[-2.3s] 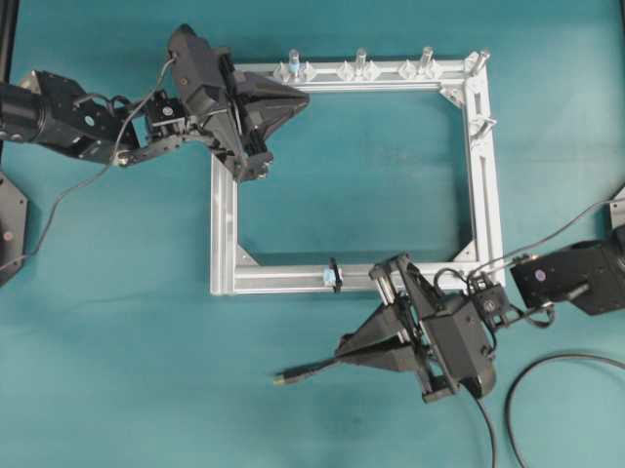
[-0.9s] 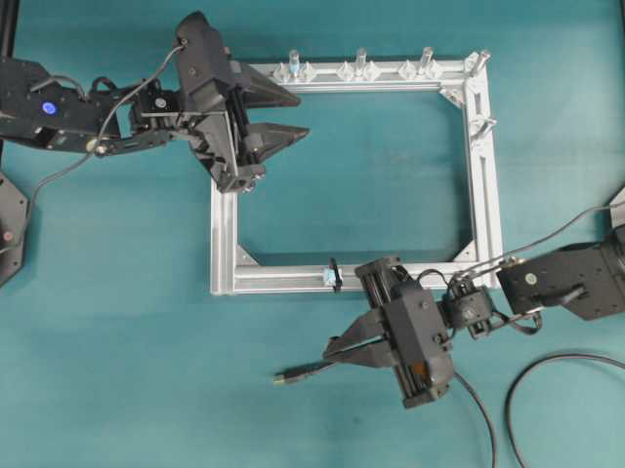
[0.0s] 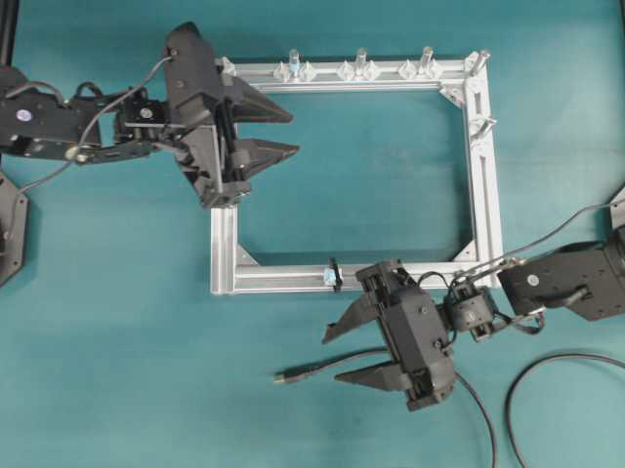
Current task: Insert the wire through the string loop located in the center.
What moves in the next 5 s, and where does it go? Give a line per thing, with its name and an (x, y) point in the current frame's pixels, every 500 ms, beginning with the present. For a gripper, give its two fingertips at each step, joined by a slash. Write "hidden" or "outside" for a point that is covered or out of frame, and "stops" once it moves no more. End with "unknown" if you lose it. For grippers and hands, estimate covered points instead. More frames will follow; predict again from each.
black wire with USB plug: (439, 375) (439, 375) (439, 375) (439, 375) (441, 377) (442, 376) (444, 372) (445, 368) (447, 366) (467, 362) (492, 347)
robot's left gripper: (288, 113)/(298, 155) (256, 120)/(265, 163) (250, 124)/(259, 167) (248, 126)/(257, 169) stops
robot's right gripper: (341, 390)/(325, 344) (339, 396)/(323, 353) (324, 400)/(310, 359) (330, 395)/(317, 356) (331, 380)/(328, 371) (330, 378)/(327, 370) (330, 375)/(328, 367) (332, 367)/(329, 359) (334, 366)/(332, 357) (356, 355)/(354, 347) (387, 327)/(385, 319)

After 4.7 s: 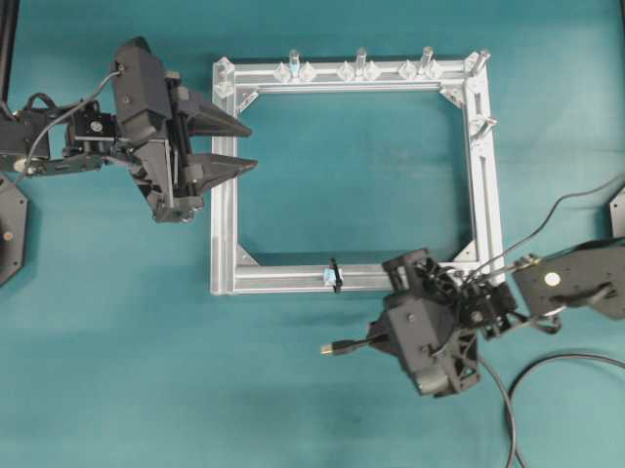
black wire with USB plug: (477, 360) (500, 340) (504, 327) (504, 325) (504, 325) (494, 325) (472, 325) (460, 325) stops
robot's left gripper: (247, 127)/(255, 170) (247, 128)/(255, 171) (247, 130)/(256, 173) (247, 130)/(256, 173) (247, 130)/(256, 173) (247, 130)/(255, 173) (247, 134)/(255, 177) (243, 157)/(248, 200) (240, 184)/(242, 227) (230, 215)/(228, 259) (276, 230)/(273, 275)
robot's right gripper: (370, 350)/(367, 341) (393, 308)/(392, 300) (403, 274)/(402, 266) (403, 273)/(402, 265) (403, 274)/(402, 266) (392, 275)/(391, 266) (358, 278)/(357, 270) (342, 278)/(342, 269) stops

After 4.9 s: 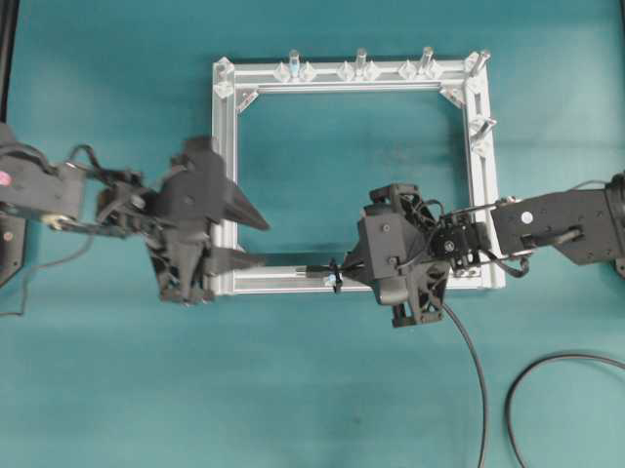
black wire with USB plug: (459, 325) (459, 325) (458, 325) (456, 325) (454, 324) (454, 324) (455, 324) (455, 324) (449, 324) (402, 322) (374, 319)
robot's left gripper: (265, 222)/(263, 267) (310, 245)/(307, 290) (319, 255)/(315, 301) (316, 260)/(313, 307) (309, 246)/(307, 292) (313, 257)/(312, 276) (314, 257)/(313, 275) (314, 257)/(313, 276) (308, 257)/(307, 275) (249, 251)/(248, 267) (206, 247)/(205, 263)
robot's right gripper: (343, 277)/(342, 269) (342, 277)/(341, 268) (342, 276)/(341, 268) (338, 277)/(337, 269) (337, 276)/(336, 268) (336, 274)/(336, 266) (342, 275)/(341, 266) (346, 293)/(343, 247) (357, 291)/(353, 245) (380, 286)/(376, 240) (380, 286)/(377, 239)

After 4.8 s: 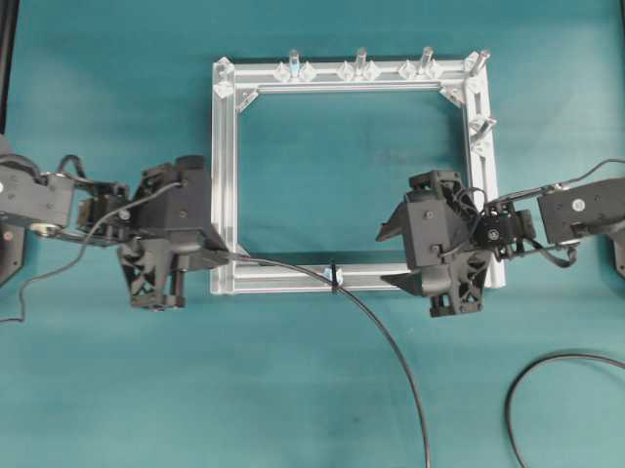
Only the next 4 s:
black wire with USB plug: (378, 321) (370, 316) (361, 312) (364, 312) (367, 312) (367, 310) stops
robot's left gripper: (225, 249)/(225, 265) (188, 245)/(188, 261) (184, 270)/(184, 285) (197, 274)/(196, 289) (196, 274)/(196, 289) (188, 260)/(187, 303) (189, 250)/(187, 296) (195, 241)/(191, 288) (186, 227)/(181, 275)
robot's right gripper: (380, 286)/(377, 240) (380, 286)/(377, 240) (380, 286)/(377, 240) (380, 286)/(376, 240) (380, 286)/(377, 240) (380, 286)/(377, 240) (380, 286)/(376, 239) (389, 278)/(385, 228) (416, 276)/(410, 225)

